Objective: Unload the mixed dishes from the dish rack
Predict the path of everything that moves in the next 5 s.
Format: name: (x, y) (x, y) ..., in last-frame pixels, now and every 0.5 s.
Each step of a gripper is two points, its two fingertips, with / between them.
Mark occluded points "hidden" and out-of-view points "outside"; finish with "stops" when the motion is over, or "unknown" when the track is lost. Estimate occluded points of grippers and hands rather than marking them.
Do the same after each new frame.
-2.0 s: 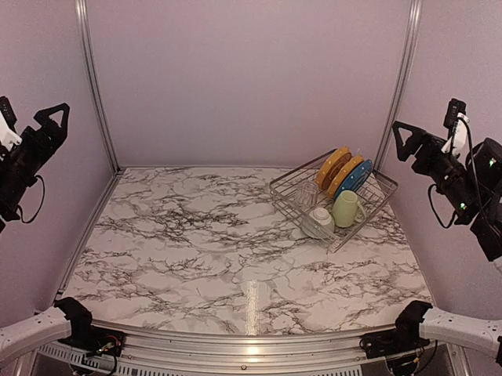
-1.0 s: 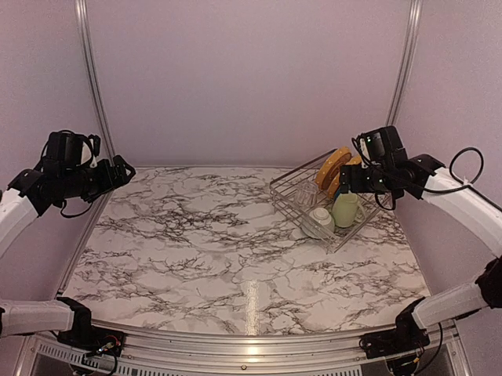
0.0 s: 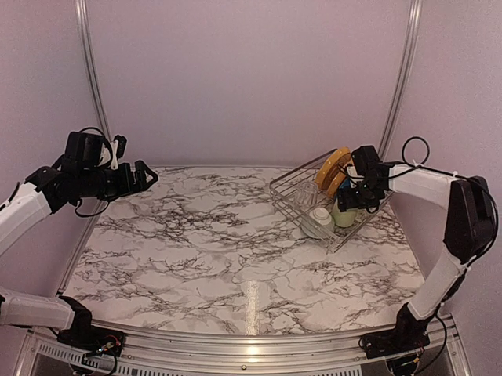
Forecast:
light green mug: (347, 209) (347, 209) (347, 209) (342, 202) (333, 191) (313, 170) (269, 159) (246, 167) (238, 172) (233, 179) (205, 192)
robot's left gripper: (131, 186)/(157, 178) (134, 184)/(158, 173) (136, 185)/(159, 173) (140, 186)/(164, 175) (148, 187)/(171, 174) (178, 183)/(194, 165) (217, 178)/(224, 161) (225, 166)/(226, 153) (232, 165)/(232, 159) (230, 166)/(230, 164) (210, 184)/(212, 183)
robot's right gripper: (339, 206)/(362, 203) (336, 204)/(357, 201) (337, 203)/(355, 200) (333, 195)/(352, 191) (331, 185)/(350, 183) (315, 153)/(329, 161) (272, 147)/(278, 157) (251, 154)/(253, 166) (244, 158)/(244, 171) (242, 160)/(244, 175) (244, 173)/(255, 185)

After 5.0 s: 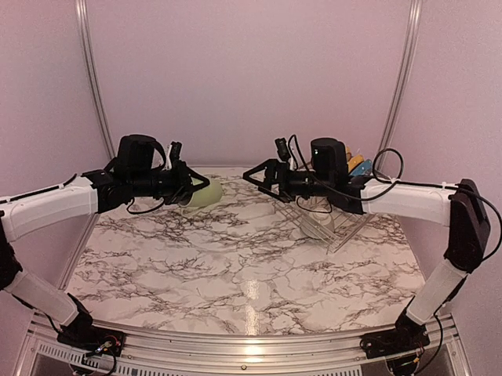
light green mug: (202, 193) (167, 201) (145, 211) (142, 220) stops
robot's left gripper: (207, 184)/(208, 182) (181, 200)/(183, 201) (156, 214)/(158, 214) (155, 222)/(157, 222) (151, 223)/(160, 225) (140, 201)/(161, 203) (184, 178)/(209, 177) (199, 197)/(229, 200) (187, 196)/(217, 199) stops
robot's right gripper: (245, 176)/(260, 187) (273, 191)/(300, 195) (301, 175)/(334, 176) (301, 171)/(332, 168) (299, 173)/(330, 170) (294, 178)/(325, 175) (304, 195)/(335, 190) (302, 191)/(329, 190) (297, 192)/(321, 190) (297, 194)/(318, 194) (298, 190)/(316, 190)

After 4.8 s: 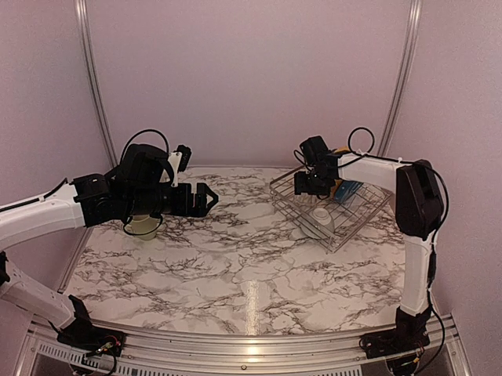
clear drinking glass: (307, 194) (315, 180) (293, 176) (273, 165) (260, 168) (255, 173) (252, 175) (244, 180) (214, 204) (163, 245) (142, 253)
robot's left gripper: (187, 197)/(217, 199) (188, 200)/(218, 201) (212, 201)/(239, 198) (245, 184)/(248, 164) (246, 174)/(241, 158) (244, 169)/(242, 163) (245, 169)/(245, 168) (239, 176)/(239, 175) (218, 199)/(219, 199) (169, 245)/(171, 246) (149, 255)/(150, 255)
robot's right gripper: (298, 190)/(316, 191) (304, 177)/(323, 178) (295, 167)/(309, 171) (279, 149)/(282, 153) (264, 160)/(264, 165) (260, 165)/(259, 169) (258, 168)/(257, 172) (260, 168)/(264, 173) (275, 168)/(284, 177) (276, 175)/(288, 184) (276, 177)/(289, 186)

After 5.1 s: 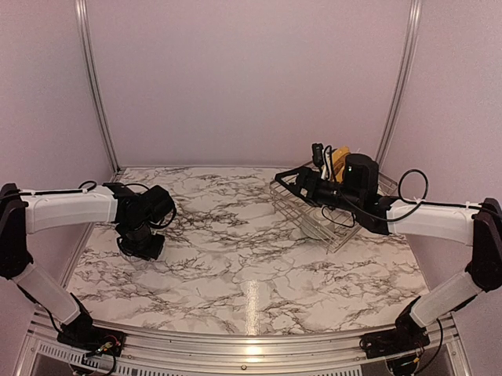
pale green bowl: (318, 223) (318, 223) (318, 223) (318, 223) (318, 223) (318, 223) (320, 223) (322, 222) (327, 204) (323, 189) (318, 193)
robot's left gripper: (148, 256)/(149, 257) (142, 257)/(150, 260) (137, 239)/(157, 246) (139, 206)/(170, 212) (151, 188)/(179, 187) (163, 194)/(189, 192) (166, 193)/(192, 190) (168, 193)/(194, 190) (173, 194)/(198, 190) (180, 193)/(204, 188) (204, 182)/(222, 171)
robot's right gripper: (277, 177)/(289, 186) (278, 177)/(290, 187) (277, 182)/(295, 188) (307, 192)/(333, 192) (310, 213)/(331, 212) (312, 214)/(331, 213) (315, 212)/(329, 211) (318, 212)/(330, 211) (326, 189)/(339, 190) (327, 170)/(338, 172) (324, 163)/(333, 167)

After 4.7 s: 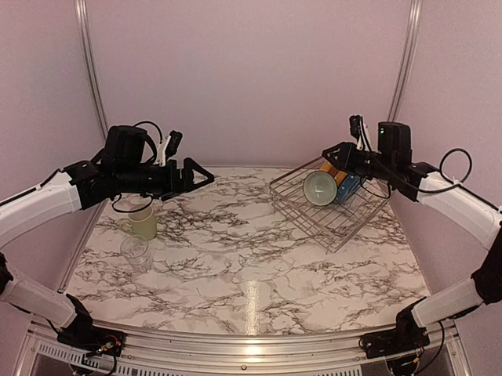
pale green bowl: (320, 188) (316, 197) (313, 203) (312, 204) (310, 203) (312, 191) (287, 192) (251, 207) (232, 215) (229, 219) (211, 214)
robot's left gripper: (192, 187)/(213, 179) (205, 181)/(222, 170) (197, 183)/(214, 172) (200, 188)/(218, 178) (198, 189)/(217, 178) (199, 189)/(217, 178) (213, 201)/(234, 192) (217, 212)/(236, 211) (209, 217)/(222, 217) (211, 218)/(213, 218) (197, 220)/(199, 220)
robot's right gripper: (323, 153)/(329, 156) (319, 185)/(334, 189) (314, 191)/(333, 199) (317, 206)/(333, 210) (318, 206)/(320, 207) (326, 199)/(327, 199) (309, 185)/(310, 185) (260, 206)/(261, 206) (246, 208)/(247, 208) (242, 210)/(244, 209) (237, 200)/(263, 194)

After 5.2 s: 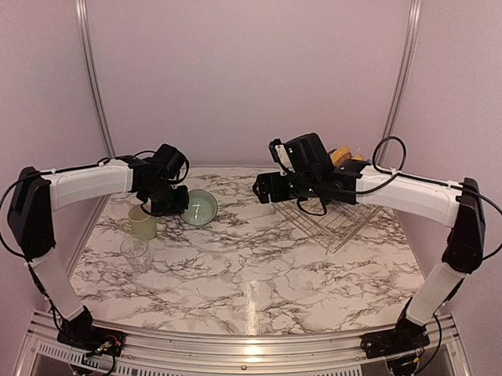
pale green bowl: (198, 208) (174, 195) (162, 197) (156, 199) stops
robot's left gripper: (181, 211)/(182, 211) (158, 199)/(160, 199) (148, 202)/(149, 202) (141, 204)/(142, 204) (131, 203)/(142, 199) (109, 168)/(129, 160) (141, 186)/(161, 181) (172, 197)/(190, 193) stops
robot's right gripper: (254, 189)/(280, 186) (267, 189)/(295, 186) (267, 188)/(296, 185) (268, 189)/(296, 186) (270, 190)/(299, 186) (303, 181)/(332, 184) (345, 167)/(367, 182) (355, 167)/(370, 180) (354, 169)/(364, 178) stops

